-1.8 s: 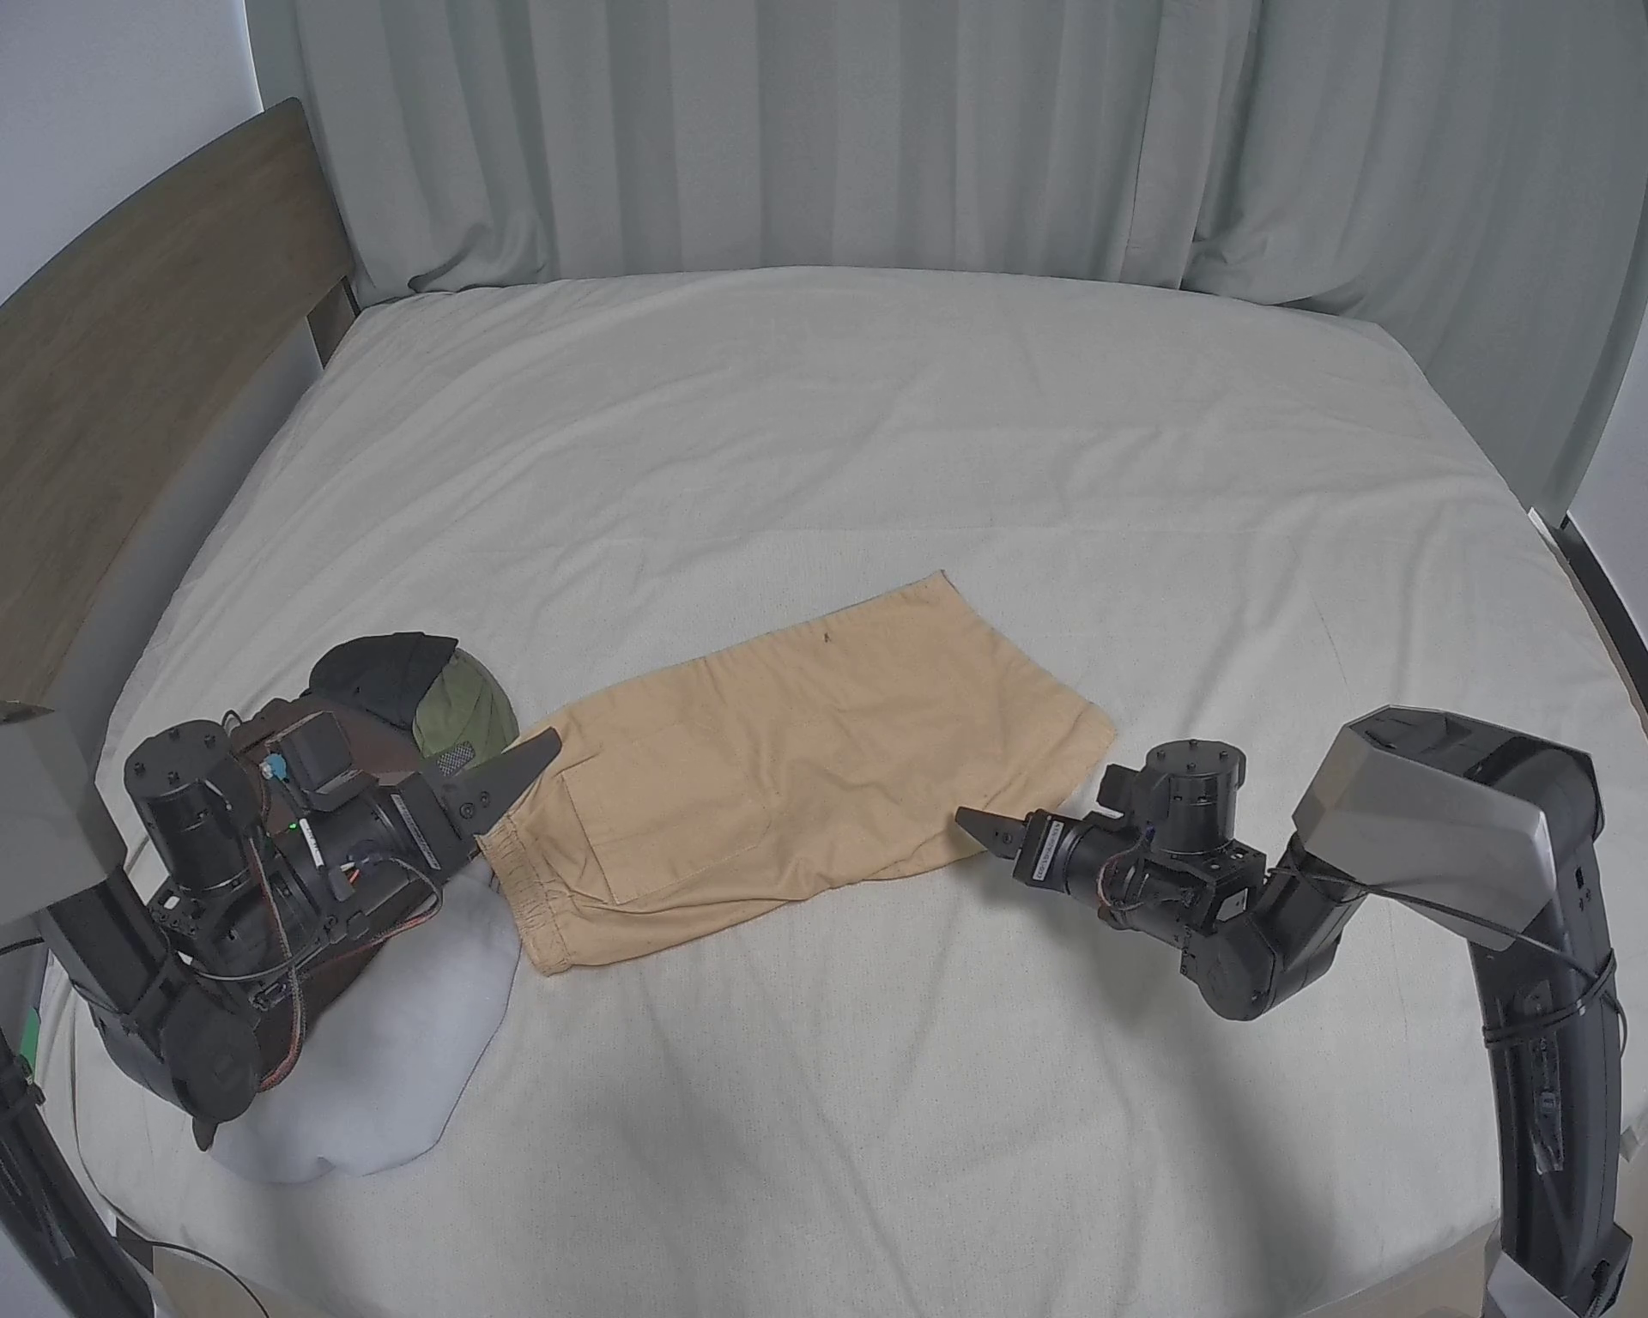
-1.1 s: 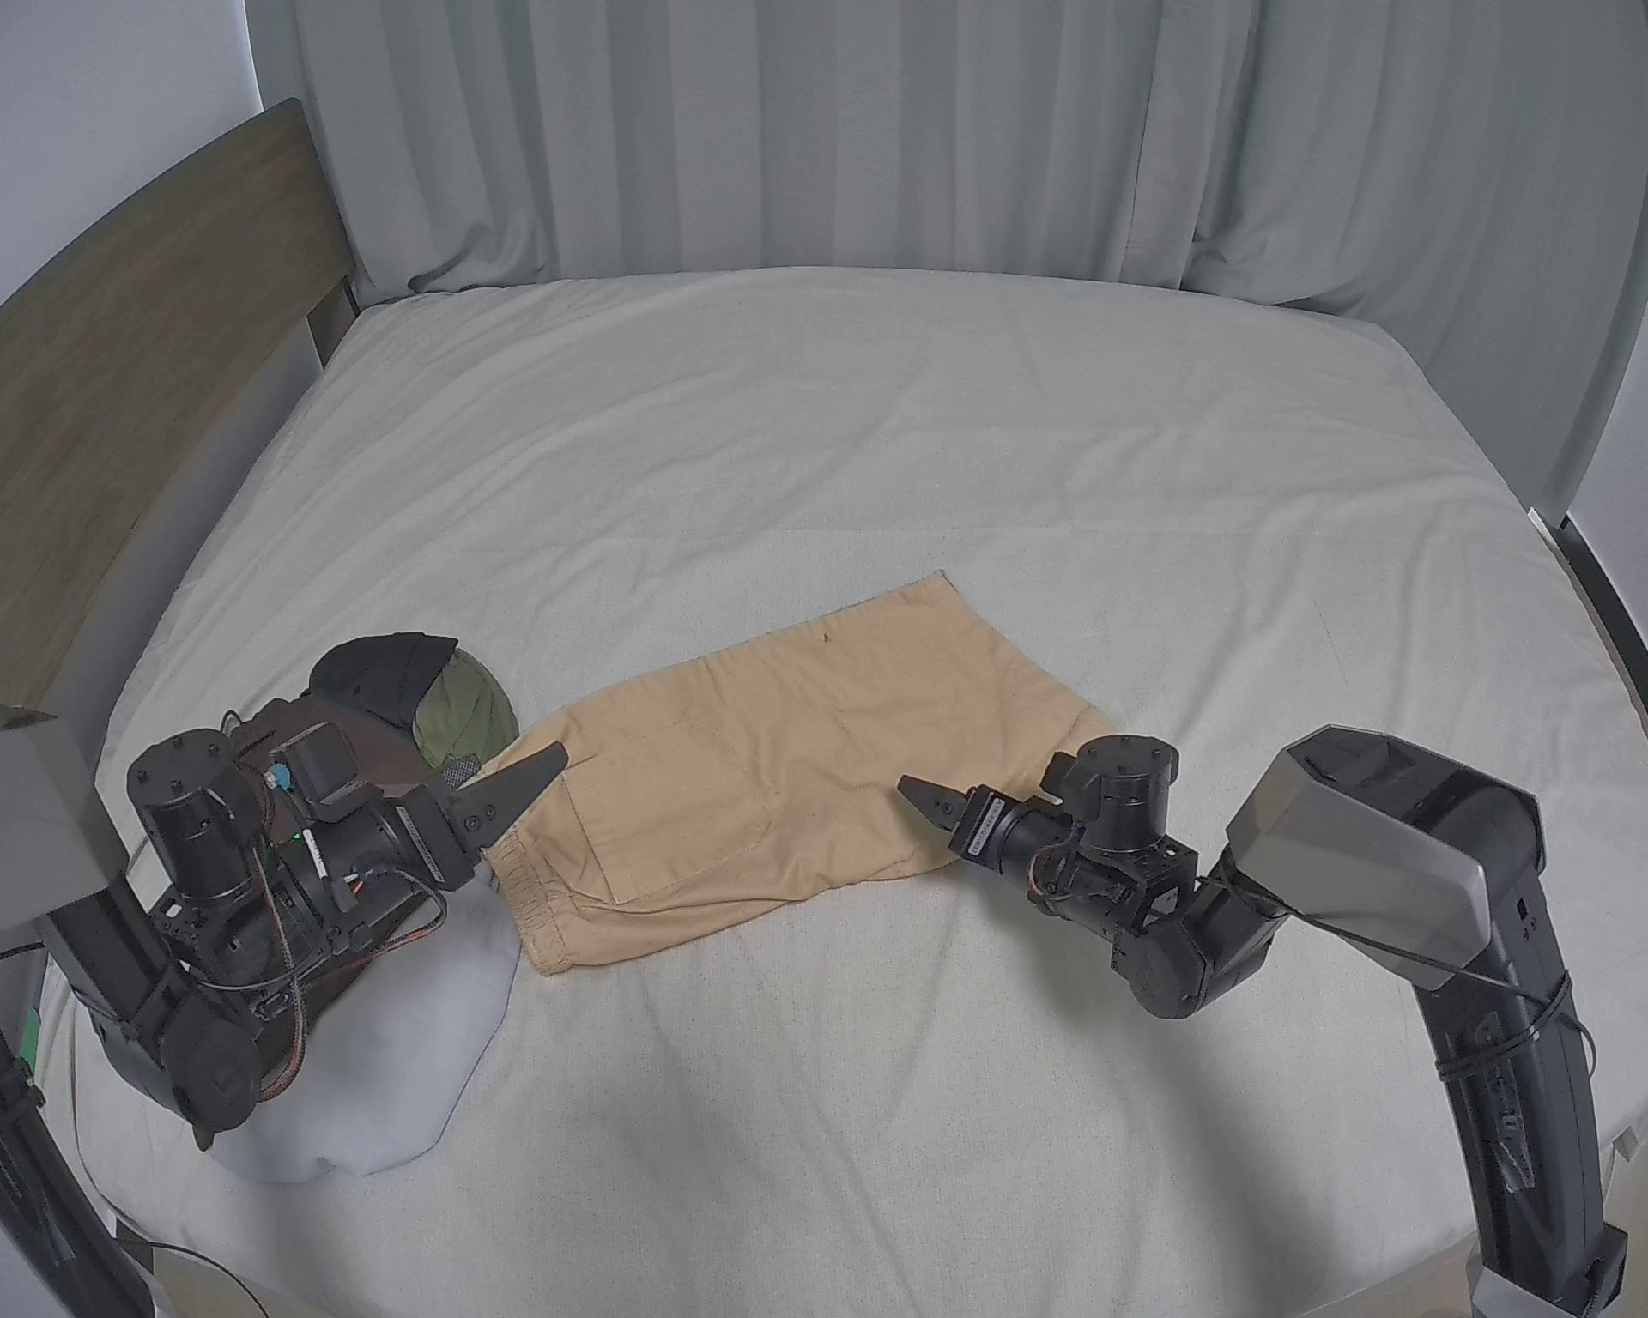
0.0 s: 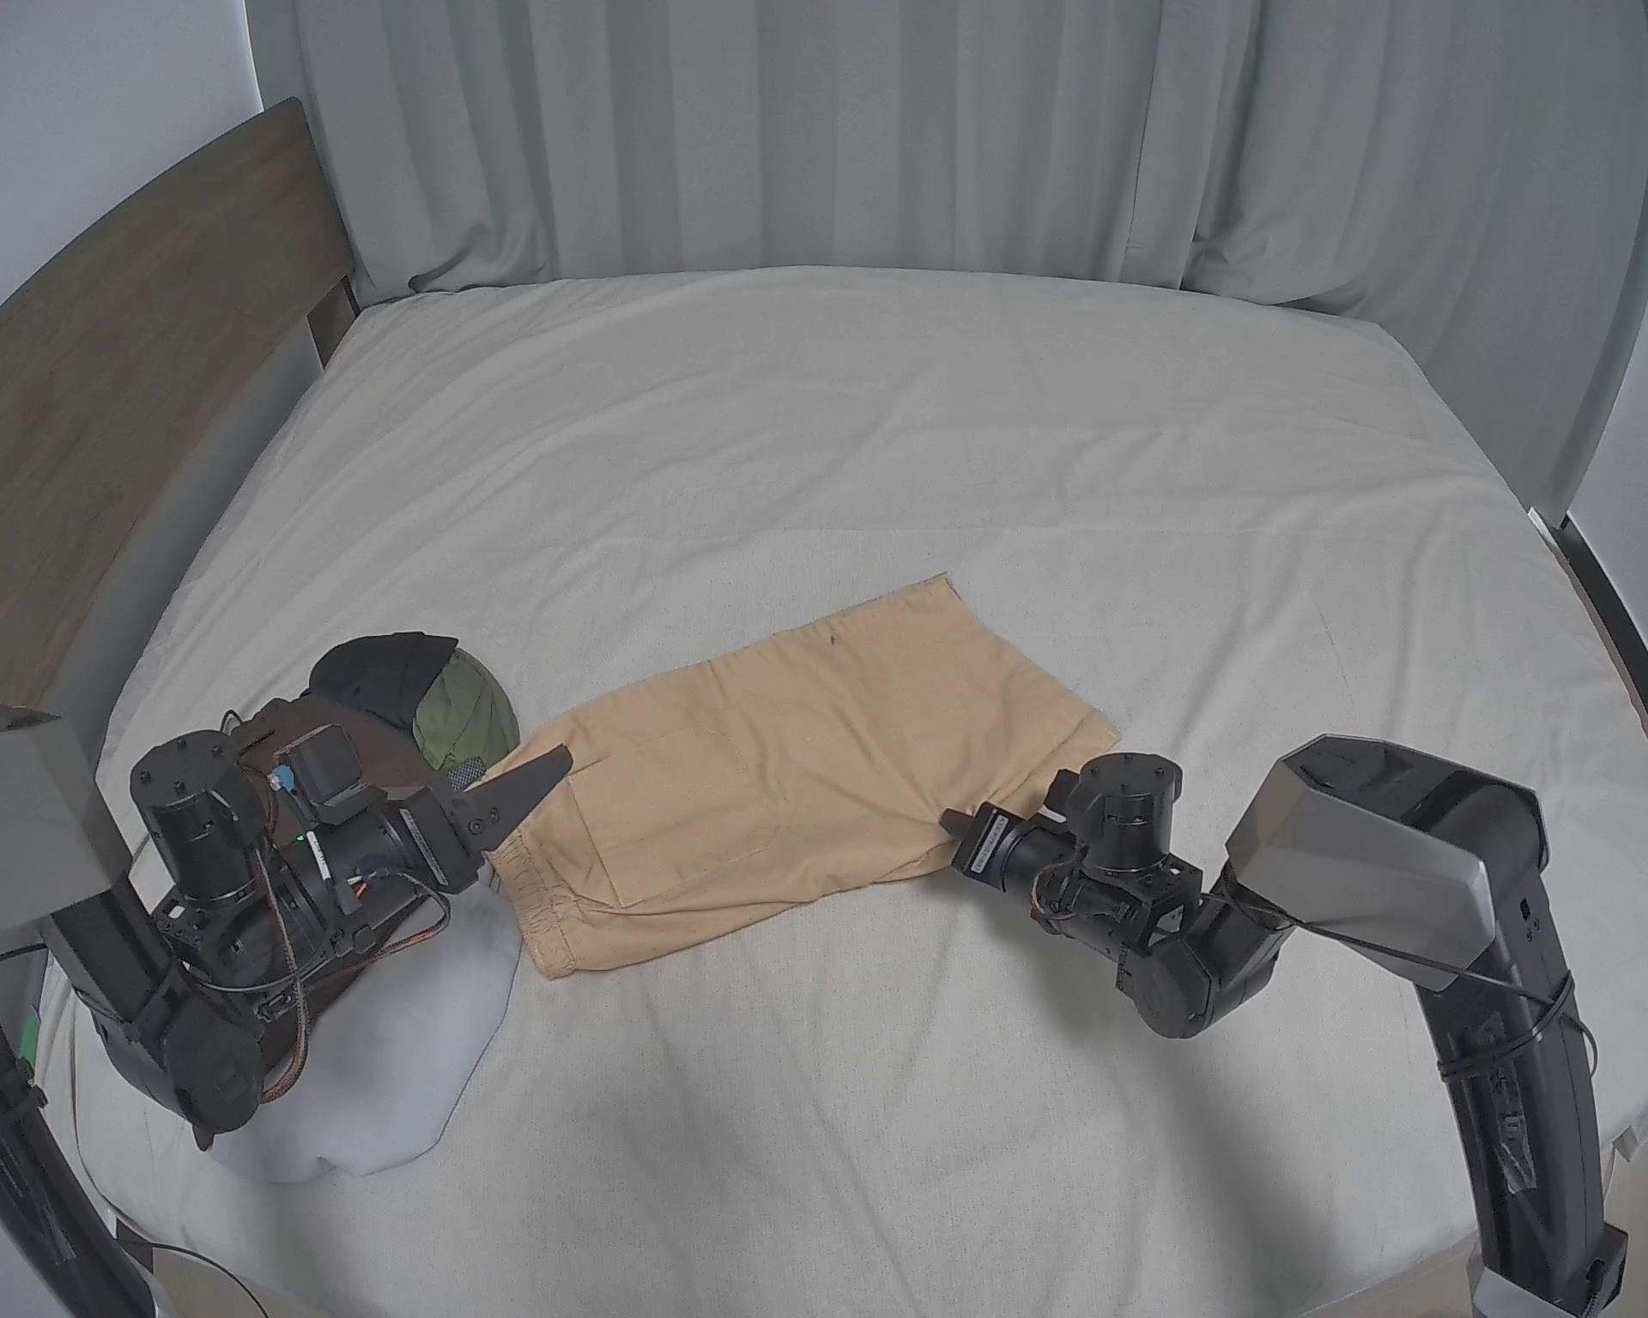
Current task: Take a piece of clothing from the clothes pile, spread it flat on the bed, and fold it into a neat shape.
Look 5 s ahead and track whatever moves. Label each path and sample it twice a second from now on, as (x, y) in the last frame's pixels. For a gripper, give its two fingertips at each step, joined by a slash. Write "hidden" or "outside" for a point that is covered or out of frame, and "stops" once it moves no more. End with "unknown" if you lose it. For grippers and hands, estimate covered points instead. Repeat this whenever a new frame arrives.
tan shorts: (803, 780) (821, 798) (847, 832) (880, 883) (914, 937) stops
robot's left gripper: (483, 768)/(566, 762) (481, 769)/(562, 761) (479, 768)/(560, 759) (478, 765)/(559, 757) (477, 764)/(557, 755) (476, 762)/(557, 754) (483, 776)/(565, 773) (472, 764)/(558, 769) (383, 657)/(480, 641) (393, 684)/(491, 669) (428, 745)/(527, 739)
robot's right gripper: (950, 810)/(954, 812) (974, 835)/(980, 837) (1003, 883)/(1009, 885) (1043, 964)/(1049, 965) (1087, 1038)/(1093, 1040) (1050, 1062)/(1123, 1074) (984, 1131)/(1090, 1116) (962, 1075)/(1067, 1049) (997, 872)/(1089, 854) (1055, 760)/(1130, 755) (1077, 747)/(1147, 746)

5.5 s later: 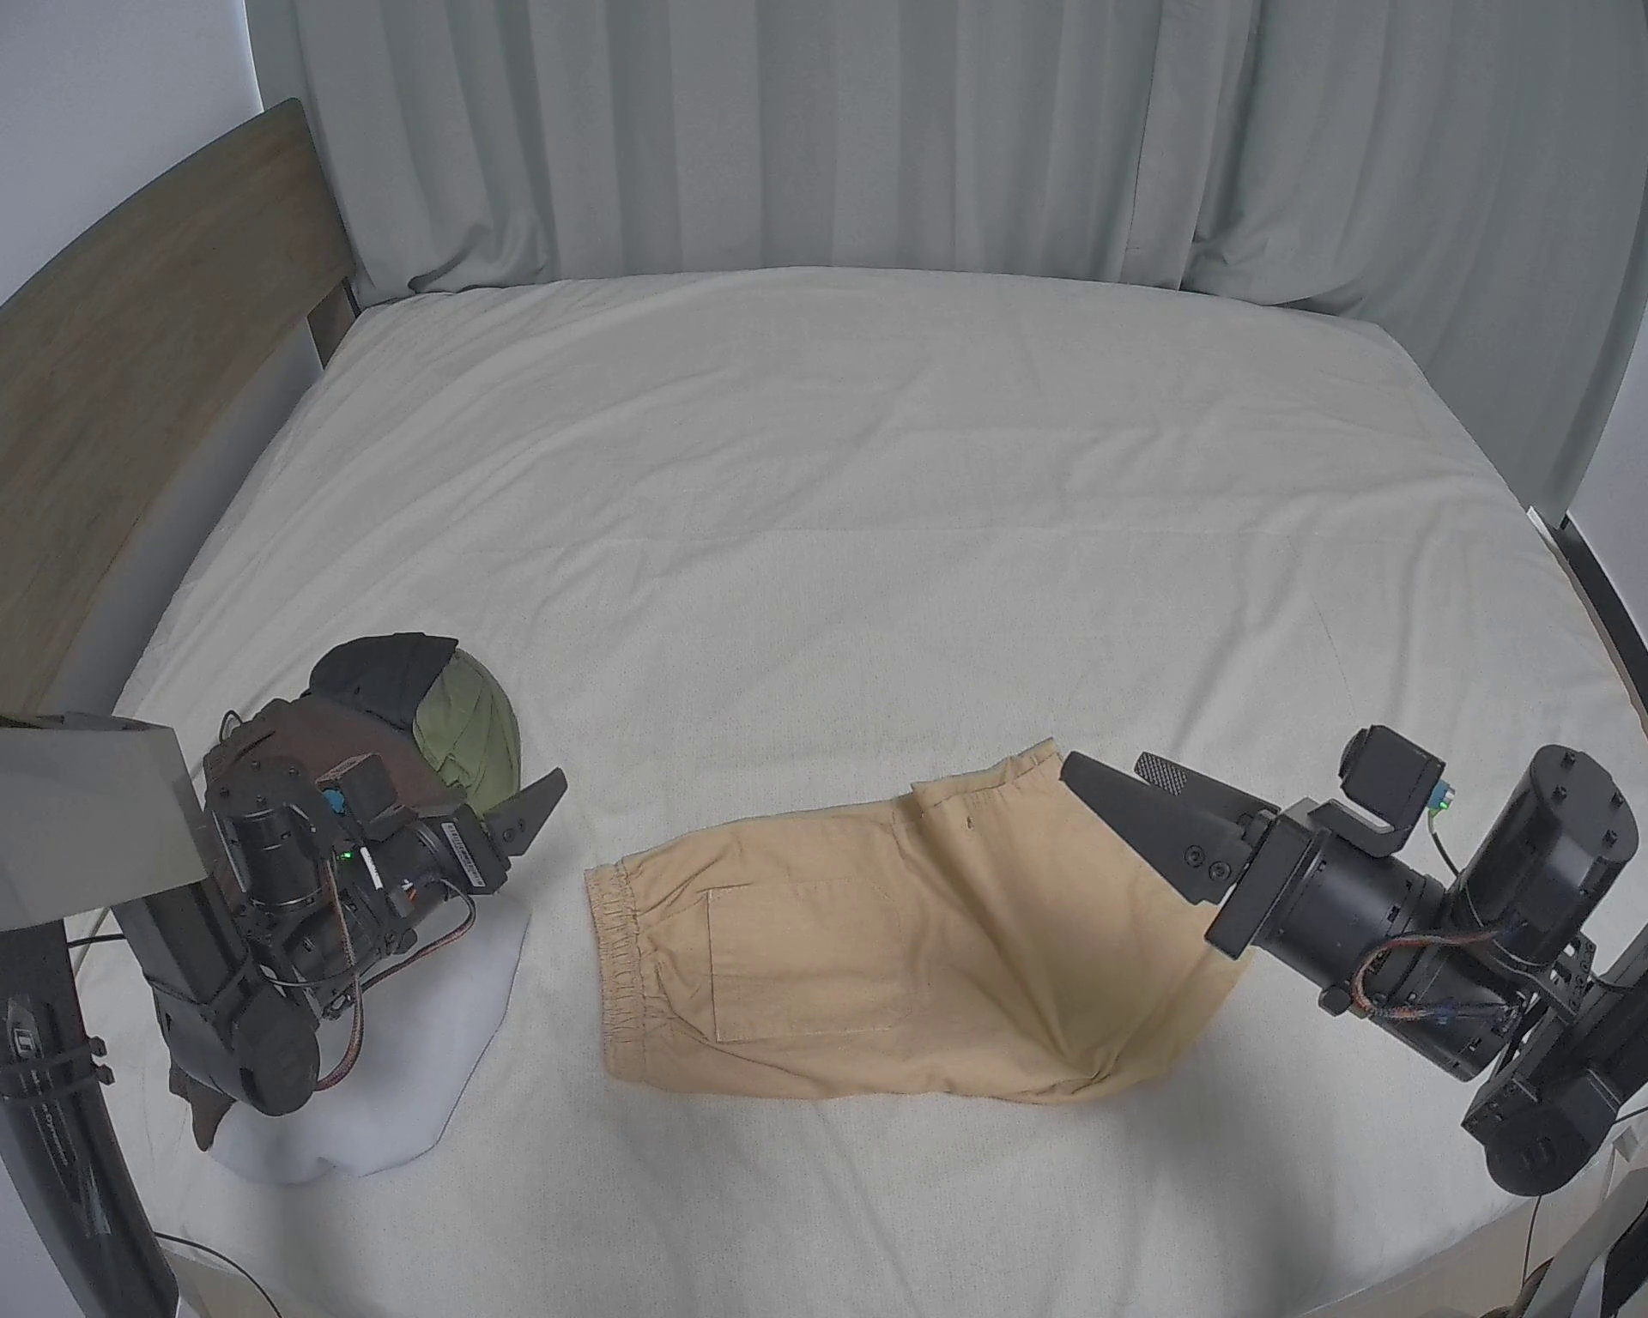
tan shorts: (914, 945) (914, 945) (914, 945) (914, 945) (914, 945) (914, 945) (914, 945) (914, 945) (902, 945) (883, 947) (856, 952)
robot's left gripper: (467, 794)/(562, 782) (486, 817)/(578, 803) (520, 868)/(609, 854) (548, 911)/(638, 898) (572, 936)/(659, 917) (605, 971)/(692, 950) (638, 986)/(723, 957) (671, 976)/(685, 971) (654, 973)/(664, 970) (615, 961)/(625, 957) (572, 964)/(582, 960)
robot's right gripper: (1074, 759)/(1145, 756) (1068, 767)/(1140, 764) (1059, 784)/(1133, 779) (1043, 811)/(1121, 803) (1036, 822)/(1115, 813) (1033, 826)/(1112, 816) (1032, 827)/(1112, 817) (1032, 826)/(1112, 817) (1040, 825)/(1120, 818) stops

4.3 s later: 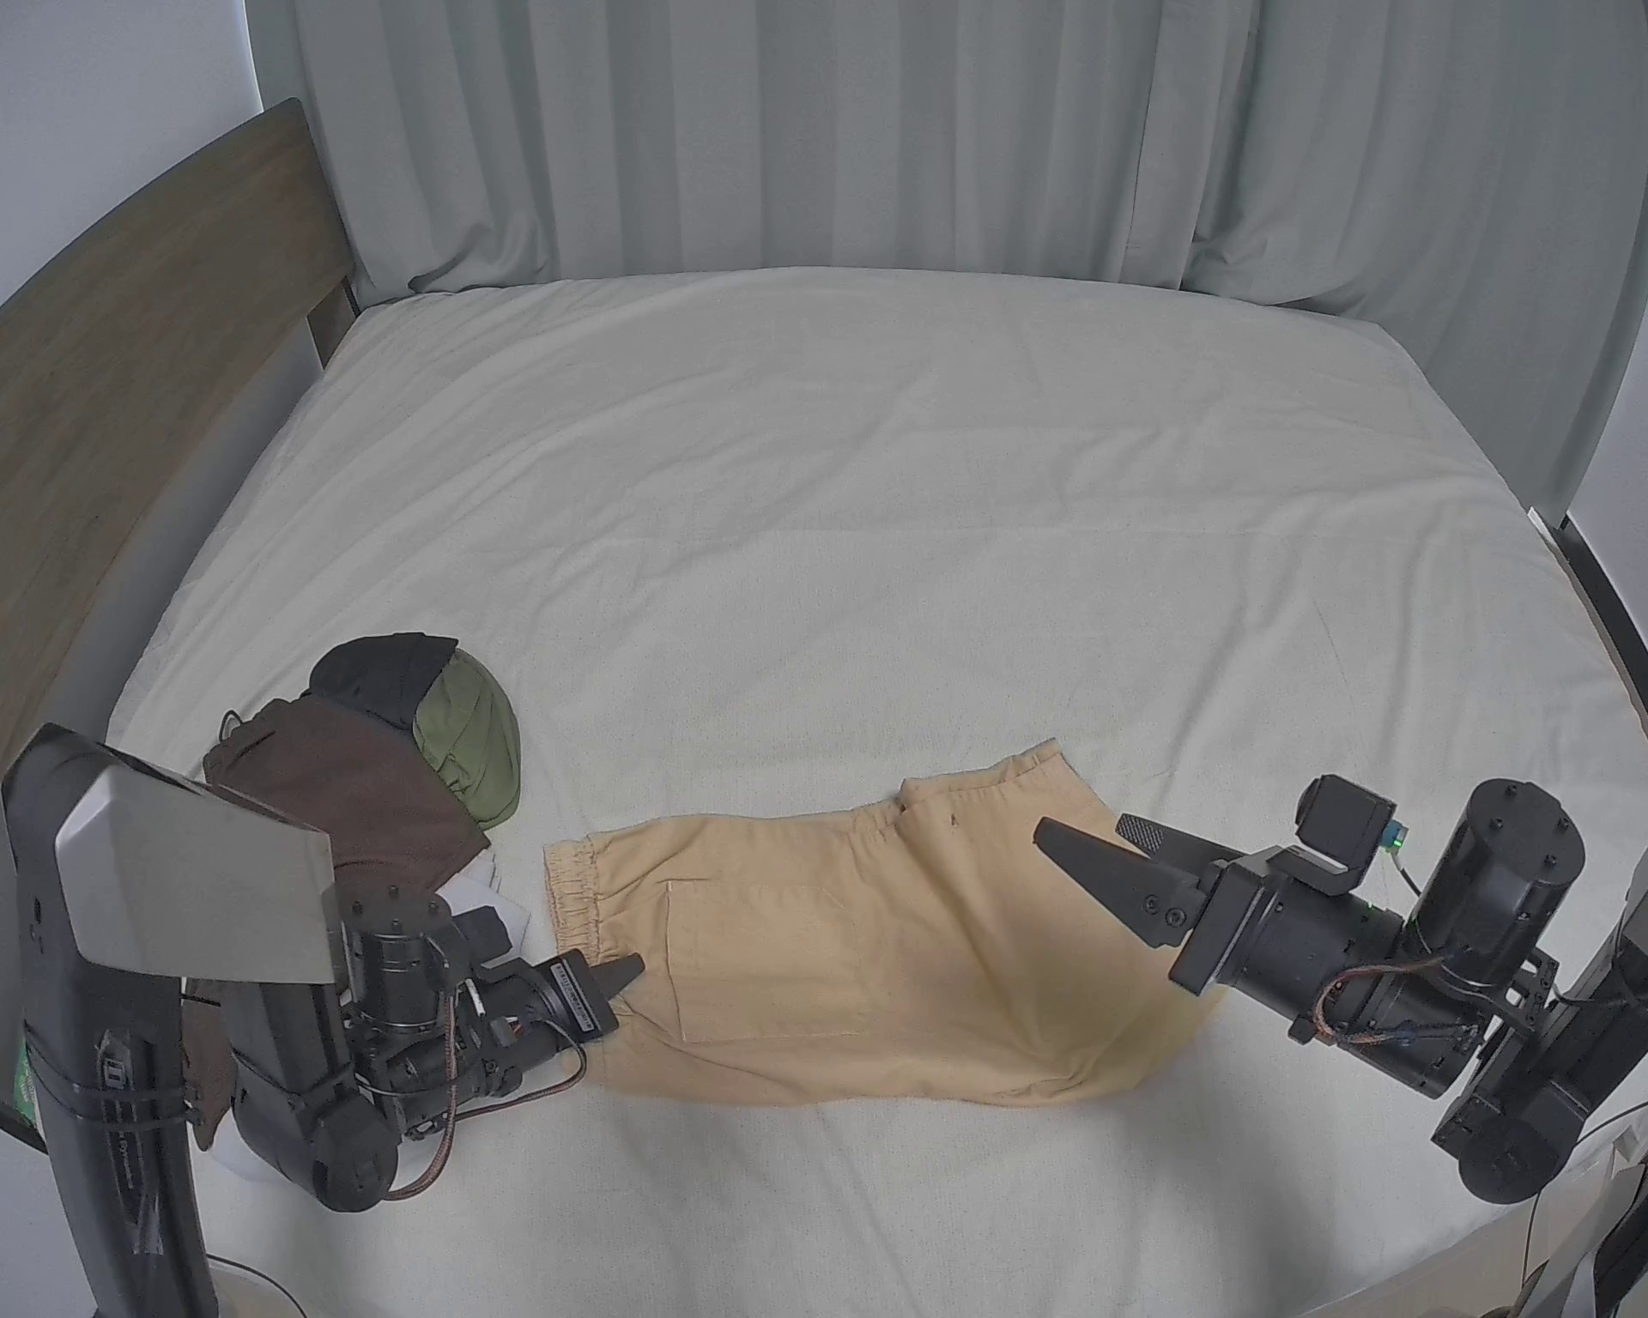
tan shorts: (894, 945) (867, 950) (840, 956) (813, 965) (785, 978) (775, 978) (773, 977) (772, 975) (770, 973) (792, 966) (822, 963)
robot's left gripper: (630, 968)/(639, 965) (586, 964)/(595, 960) (559, 962)/(568, 958) (527, 971)/(536, 967) (497, 973)/(505, 970) (488, 970)/(496, 967) (456, 955)/(464, 952) (487, 935)/(495, 932) (508, 916)/(517, 914) (572, 882)/(582, 879) (633, 887)/(642, 884)
robot's right gripper: (1045, 823)/(1124, 817) (1047, 822)/(1126, 817) (1047, 824)/(1126, 818) (1046, 826)/(1125, 820) (1047, 825)/(1126, 819) (1048, 818)/(1126, 813) (1046, 818)/(1125, 812) (1049, 812)/(1127, 807) (1064, 791)/(1139, 788) (1075, 772)/(1147, 770) (1085, 761)/(1156, 761)

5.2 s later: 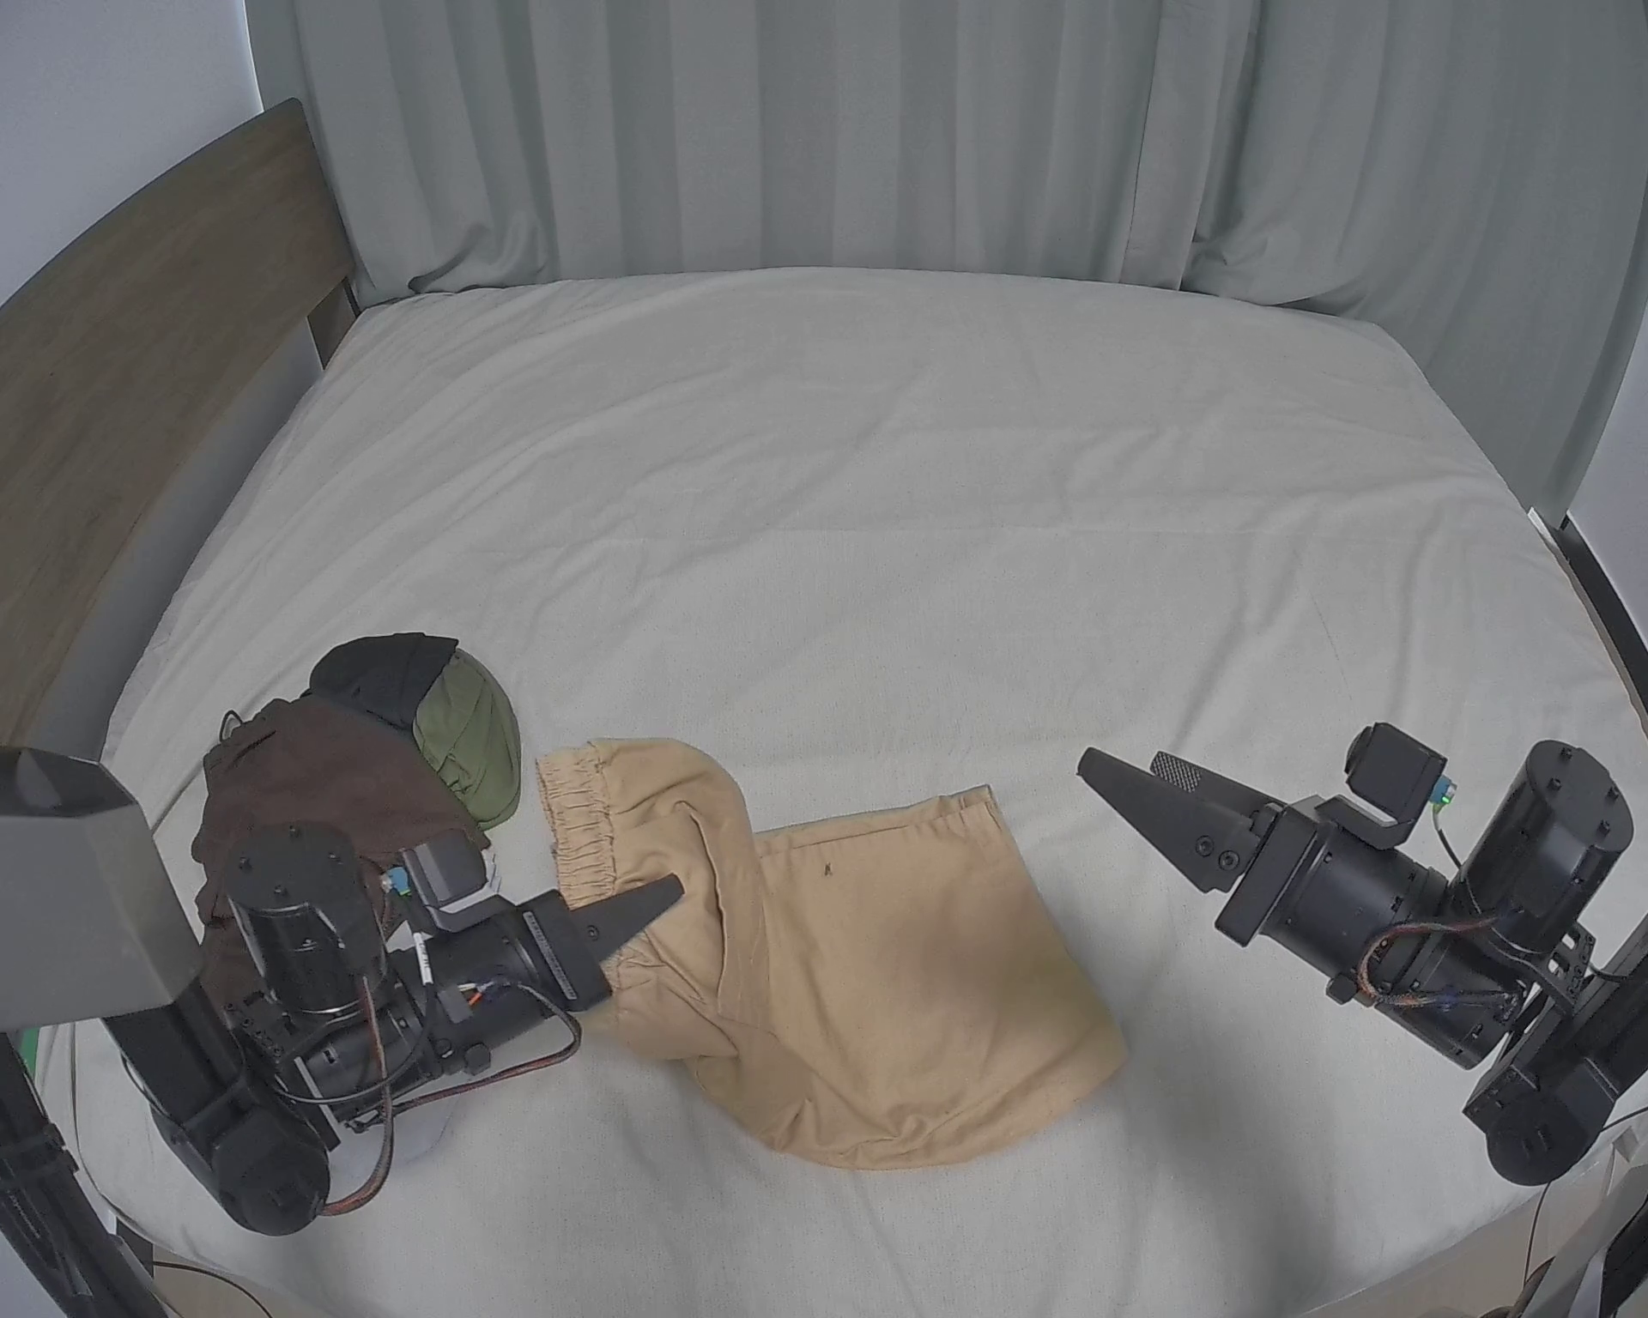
tan shorts: (837, 963) (881, 970) (890, 974) (898, 978) (906, 982) (910, 983) (920, 982) stops
robot's left gripper: (665, 892)/(675, 889) (768, 899)/(779, 895) (840, 902)/(850, 897) (888, 924)/(898, 919) (913, 933)/(923, 928) (944, 946)/(954, 942) (913, 963)/(993, 936) (869, 953)/(967, 934) (756, 873)/(875, 898) (631, 842)/(742, 932) (570, 803)/(678, 891)
robot's right gripper: (1092, 754)/(1161, 755) (1099, 747)/(1166, 749) (1112, 734)/(1176, 738) (1127, 722)/(1188, 728) (1129, 720)/(1189, 727) (1128, 720)/(1188, 727) (1127, 722)/(1187, 729) (1093, 778)/(1161, 781) (1050, 862)/(1125, 866) (1034, 913)/(1114, 915) (1020, 1021)/(1105, 1022)

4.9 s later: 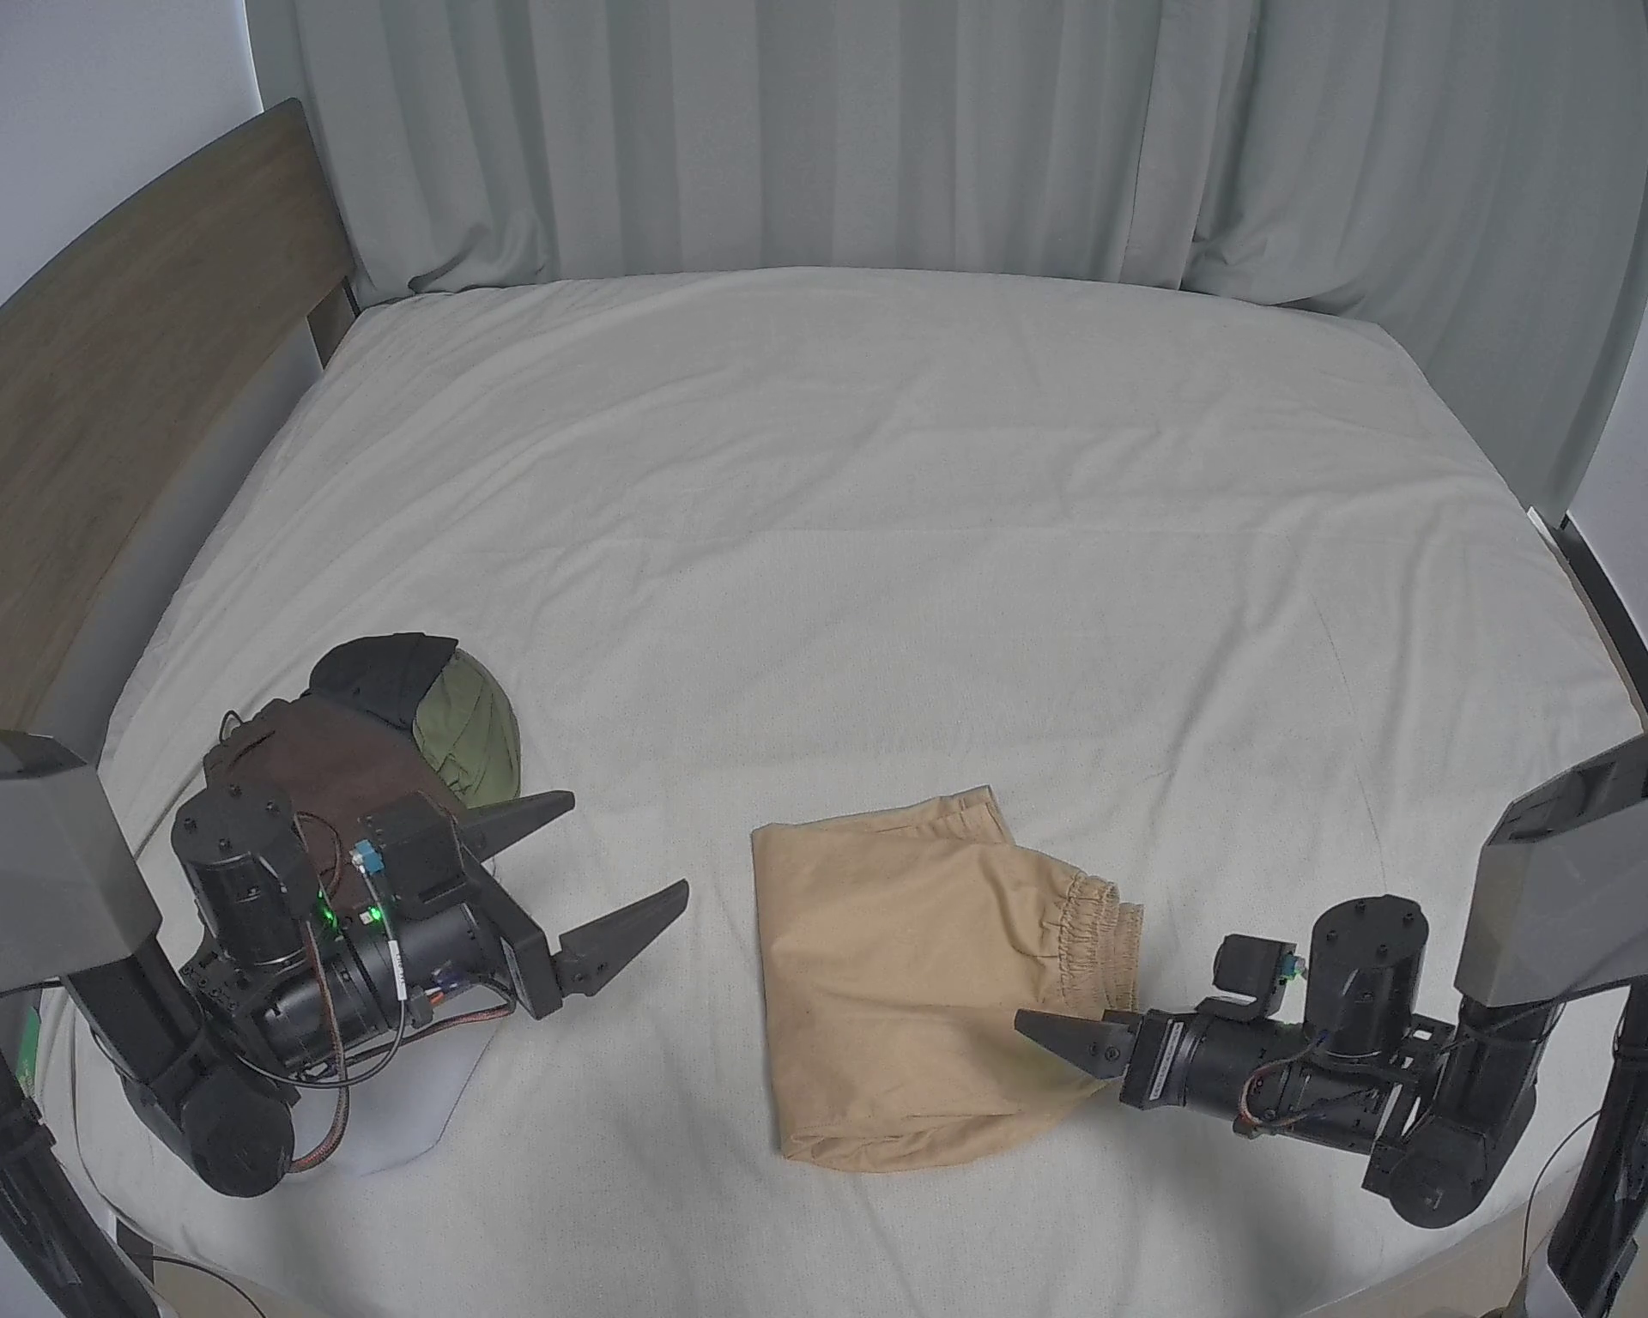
robot's right gripper: (1022, 1010)/(1106, 1009) (1022, 1059)/(1107, 1063) (1013, 971)/(1092, 990) (1025, 874)/(1096, 908) (1030, 889)/(1101, 924) (1055, 961)/(1135, 973) (1063, 1038)/(1148, 1036) (1024, 1018)/(1101, 1038) (1004, 1028)/(1082, 1050) (1017, 1027)/(1079, 1045) (1040, 1027)/(1055, 1031)

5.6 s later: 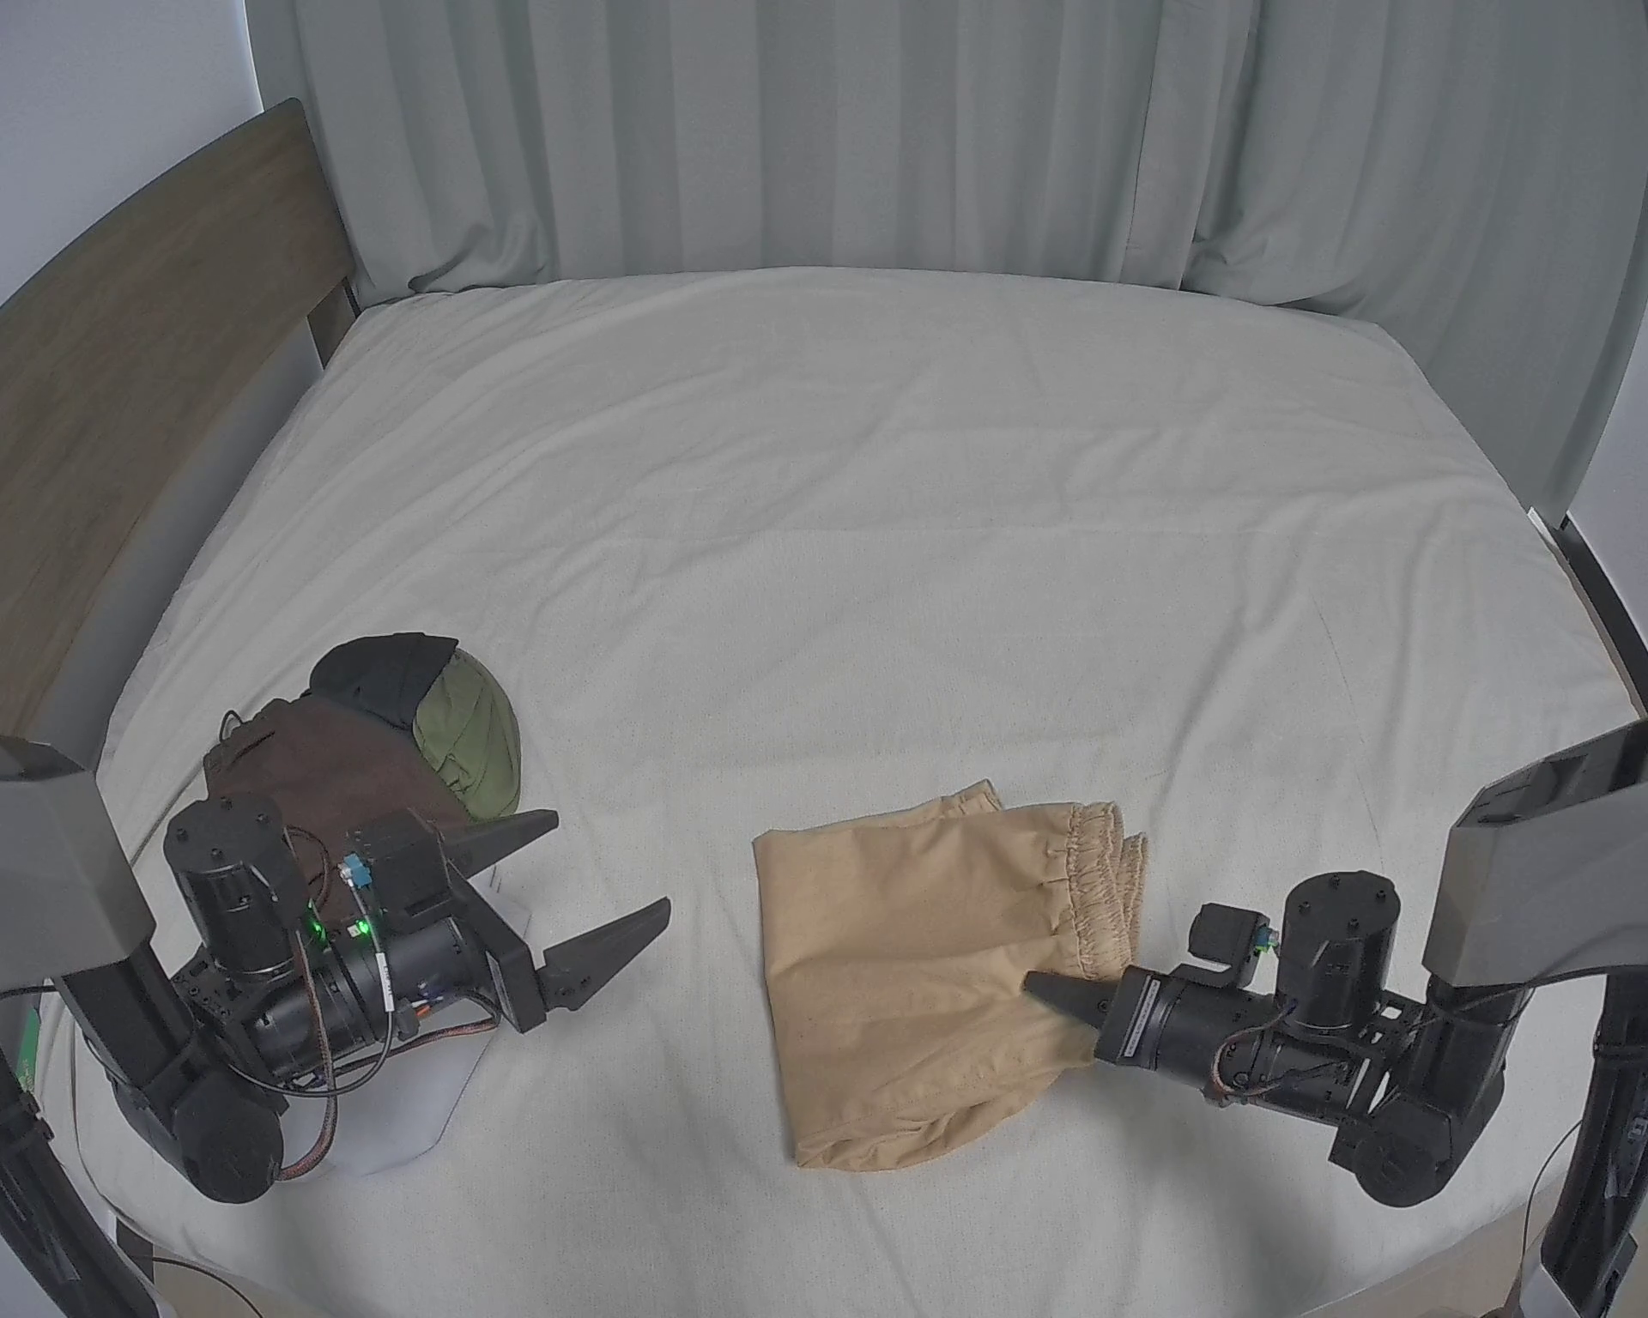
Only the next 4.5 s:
tan shorts: (937, 965) (953, 893) (969, 820) (980, 738) (973, 616) (967, 495) (955, 506) (955, 547) (953, 588) (945, 646)
robot's left gripper: (556, 823)/(663, 910) (554, 820)/(661, 907) (543, 803)/(650, 890) (521, 794)/(625, 877) (519, 790)/(622, 874) stops
robot's right gripper: (1031, 974)/(1045, 978) (1037, 931)/(1051, 934) (1040, 789)/(1052, 793) (1024, 637)/(1037, 646) (1026, 485)/(1038, 497) (1003, 390)/(1016, 403) (984, 437)/(997, 449) (983, 463)/(996, 474) (987, 508)/(999, 519) (990, 627)/(1003, 635)

